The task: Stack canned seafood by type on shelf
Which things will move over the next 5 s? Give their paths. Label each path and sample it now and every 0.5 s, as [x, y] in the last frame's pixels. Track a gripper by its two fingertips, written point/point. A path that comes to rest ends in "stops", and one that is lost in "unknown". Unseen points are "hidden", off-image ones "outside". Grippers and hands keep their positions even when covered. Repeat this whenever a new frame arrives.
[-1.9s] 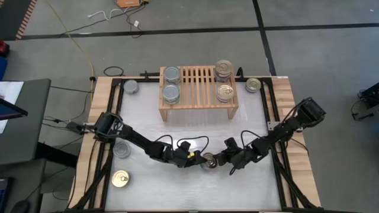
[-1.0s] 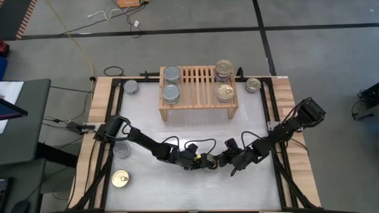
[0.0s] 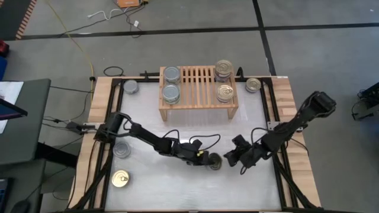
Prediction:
gold-lidded can with blue label: [214, 162] [209, 133] [200, 85] [205, 70] [205, 78] [204, 77] [203, 76] [202, 76] [200, 78] [197, 83] [195, 83]
left gripper: [216, 162]/[213, 163] [209, 135]/[207, 137] [201, 87]/[199, 91] [206, 72]/[204, 76] [208, 75]/[205, 80] [208, 73]/[205, 79] [208, 71]/[204, 77] [208, 69]/[203, 76] [209, 66]/[204, 73] [211, 60]/[206, 66] [207, 79]/[199, 76]
right gripper: [224, 156]/[229, 165] [225, 151]/[230, 161] [221, 144]/[226, 152] [217, 135]/[221, 144] stops

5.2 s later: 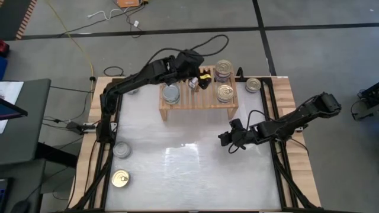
gold-lidded can with blue label: [195, 83] [195, 83] [195, 83] [195, 83] [195, 83] [195, 80] [188, 100] [183, 118] [198, 108] [213, 100] [217, 102]
left gripper: [204, 89]/[195, 82] [204, 90]/[193, 83] [204, 90]/[191, 83] [202, 92]/[189, 84] [201, 91]/[190, 84] [201, 88]/[191, 80] [190, 104]/[184, 102] [183, 118]/[181, 124] [197, 107]/[195, 113] [209, 97]/[208, 104] [213, 97]/[211, 105]
right gripper: [218, 136]/[222, 145] [218, 137]/[222, 146] [218, 137]/[223, 146] [218, 137]/[223, 146] [218, 137]/[223, 146] [220, 138]/[224, 148] [227, 146]/[231, 154] [234, 153]/[239, 162] [235, 156]/[241, 164] [237, 158]/[243, 167] [237, 159]/[244, 168]

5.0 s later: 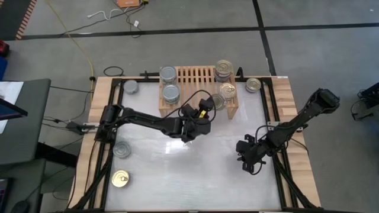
gold-lidded can with blue label: [217, 102] [217, 144] [222, 155] [225, 165] [225, 168] [226, 168] [225, 168] [225, 167] hidden hidden hidden
left gripper: [213, 97]/[211, 105] [213, 105]/[210, 114] [200, 137]/[198, 137] [187, 158]/[187, 152] [183, 166]/[184, 158] [185, 173]/[187, 163] [179, 182]/[181, 170] [170, 188]/[172, 175] [156, 184]/[160, 170] [151, 180]/[156, 168] [150, 180]/[155, 167]
right gripper: [237, 159]/[244, 168] [239, 160]/[245, 169] [237, 159]/[242, 167] [236, 157]/[241, 165] [240, 160]/[244, 169] [245, 167]/[250, 177] [239, 168]/[243, 178] [229, 167]/[232, 178] [218, 165]/[222, 176] [219, 164]/[223, 177] [221, 164]/[224, 176]

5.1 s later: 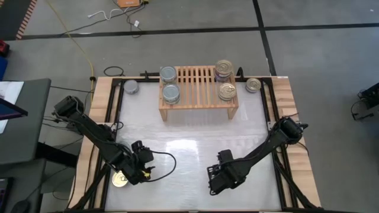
gold-lidded can with blue label: hidden hidden hidden [201, 126] [201, 102] [201, 94] [201, 99] [201, 99] [203, 89] stops
left gripper: [150, 180]/[155, 167] [151, 179]/[156, 167] [151, 179]/[156, 166] [151, 177]/[156, 163] [153, 168]/[157, 155] [155, 163]/[158, 150] [155, 163]/[158, 150] [155, 164]/[158, 151] [155, 164]/[157, 152] [157, 168]/[160, 155] [168, 181]/[173, 167]
right gripper: [221, 164]/[224, 176] [214, 152]/[216, 162] [207, 139]/[208, 148] [201, 123]/[202, 129] [203, 100]/[203, 106] [204, 92]/[203, 98] [203, 99]/[203, 105] [205, 96]/[205, 105] [212, 87]/[210, 96] [222, 107]/[221, 116] [221, 153]/[225, 164]

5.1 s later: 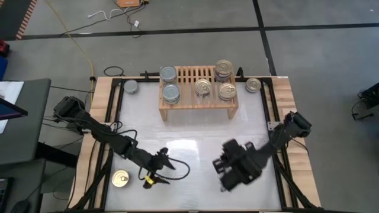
left gripper: [170, 183]/[176, 170] [174, 179]/[178, 165] [177, 160]/[180, 146] [175, 135]/[175, 122] [171, 129]/[171, 116] [171, 130]/[171, 117] [170, 131]/[170, 119] [166, 130]/[167, 117] [162, 129]/[163, 116] [159, 129]/[160, 115] [160, 128]/[160, 114]
right gripper: [220, 162]/[226, 174] [229, 158]/[232, 169] [251, 120]/[252, 128] [253, 96]/[253, 106] [248, 81]/[250, 90] [246, 80]/[251, 88] [247, 82]/[255, 88] [247, 83]/[254, 90] [246, 84]/[253, 91] [244, 84]/[251, 91] [240, 81]/[247, 88]

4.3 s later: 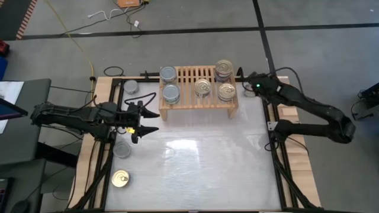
right gripper: [246, 85]/[252, 92] [242, 82]/[248, 89] [238, 79]/[245, 86] [236, 77]/[242, 84] [239, 80]/[246, 86] [242, 82]/[249, 87] [244, 84]/[252, 88] [246, 83]/[253, 87] [243, 86]/[251, 91] [242, 89]/[248, 93] [241, 91]/[243, 99]

